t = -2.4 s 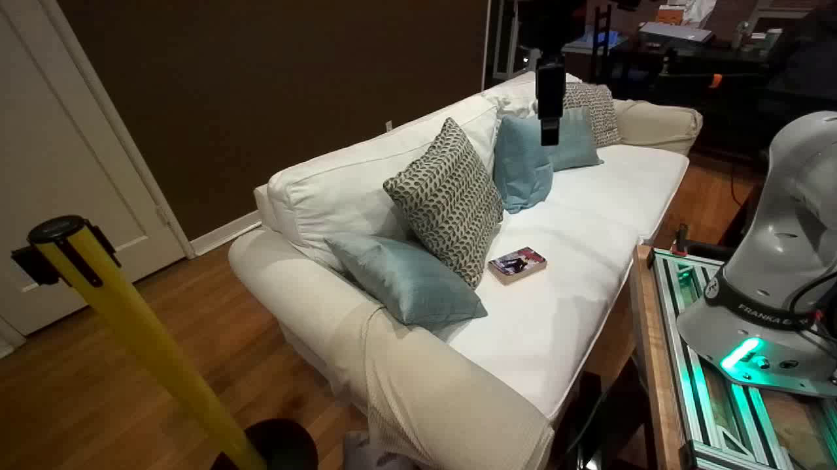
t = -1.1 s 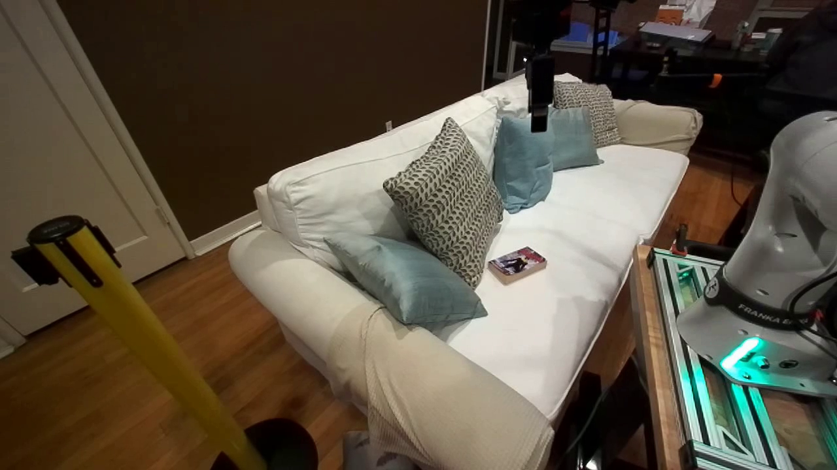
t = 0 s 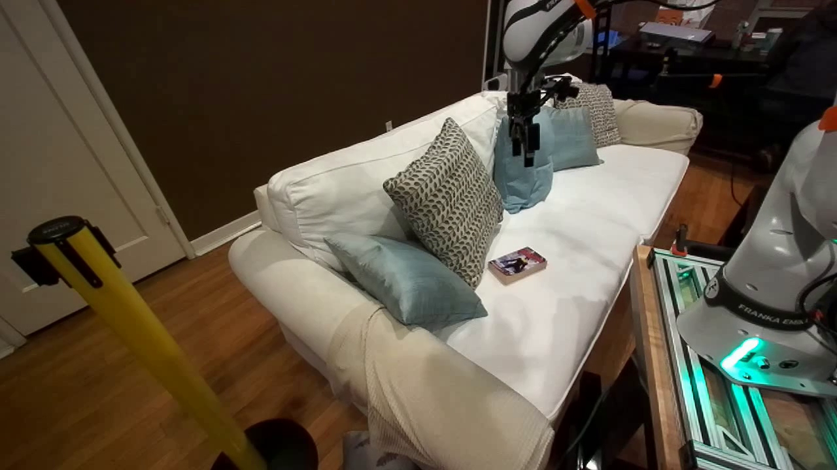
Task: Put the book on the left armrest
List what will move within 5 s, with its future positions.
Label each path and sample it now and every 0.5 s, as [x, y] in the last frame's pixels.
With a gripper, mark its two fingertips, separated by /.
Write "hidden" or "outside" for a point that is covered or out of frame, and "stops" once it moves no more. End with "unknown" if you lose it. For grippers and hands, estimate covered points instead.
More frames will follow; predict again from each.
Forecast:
gripper: [518, 156]/[529, 166] [517, 163]/[528, 173] [514, 164]/[524, 174] [505, 192]/[513, 200] [518, 215]/[524, 222] [524, 225]/[529, 233] [523, 230]/[529, 237] [524, 242]/[530, 249] [519, 249]/[527, 256] [522, 251]/[532, 256] [526, 254]/[536, 259]

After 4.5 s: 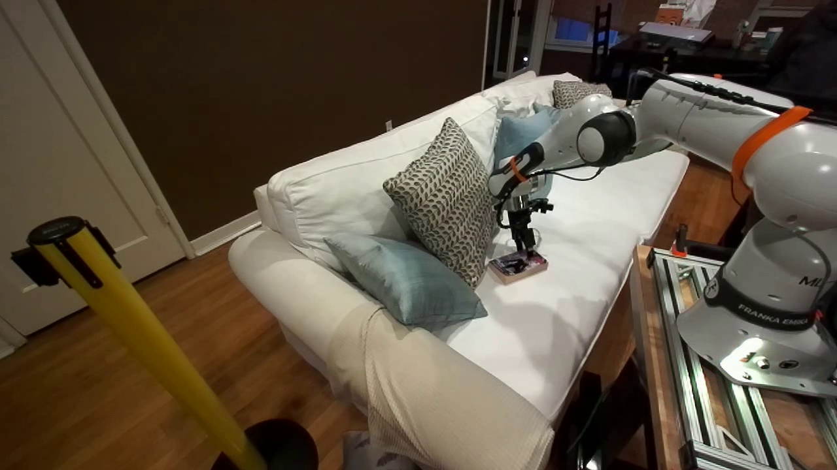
purple paperback book: [518, 265] [519, 267] [521, 268] [521, 268] [521, 268] [519, 268] [514, 266] [512, 264] [511, 257] [511, 247] [494, 242]
gripper: [523, 251]/[532, 256] [526, 254]/[536, 259] [527, 257]/[536, 262] [525, 258]/[532, 263] [525, 261]/[531, 266] [525, 260]/[528, 262] [519, 256]/[522, 258] [517, 252]/[521, 254] [515, 245]/[521, 246] [513, 232]/[521, 233] [488, 220]/[499, 222]

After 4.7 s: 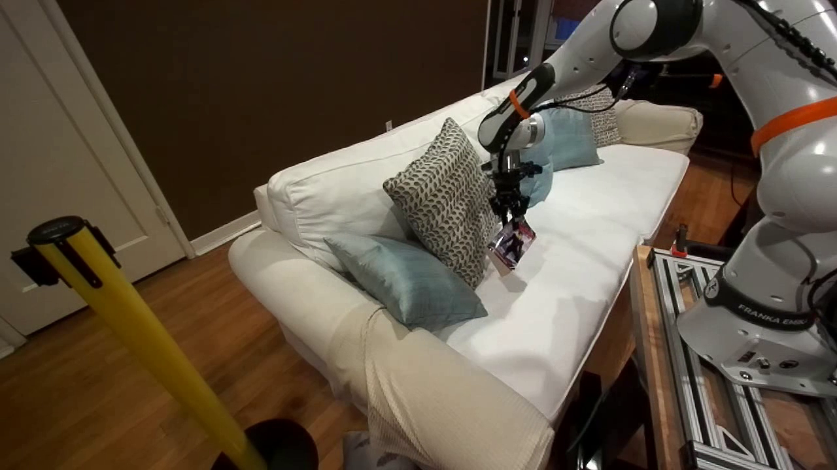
purple paperback book: [511, 244] [486, 242] [469, 252] [466, 277] [463, 290] [463, 302] [471, 309] [461, 309] [449, 315] [445, 340] [443, 356]
gripper: [508, 228]/[517, 229] [477, 217]/[488, 219] [458, 228]/[471, 229] [454, 250]/[468, 249] [449, 255]/[464, 253] [439, 289]/[454, 281] [447, 303]/[458, 290] [432, 306]/[439, 291] [418, 313]/[425, 298] [417, 338]/[424, 323] [415, 355]/[423, 340]

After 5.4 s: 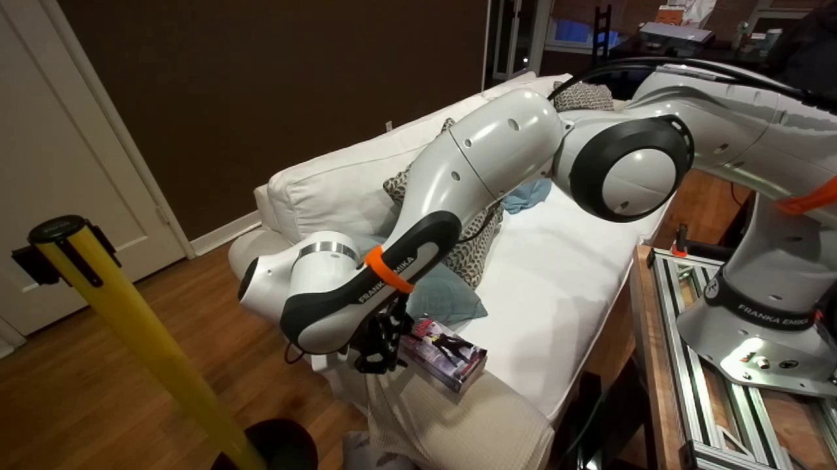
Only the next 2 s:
purple paperback book: [443, 355] [476, 371] [469, 369] stops
gripper: [407, 359]/[419, 337] [394, 371]/[416, 333] [379, 365]/[401, 327] [326, 351]/[357, 317] [318, 334]/[356, 311]

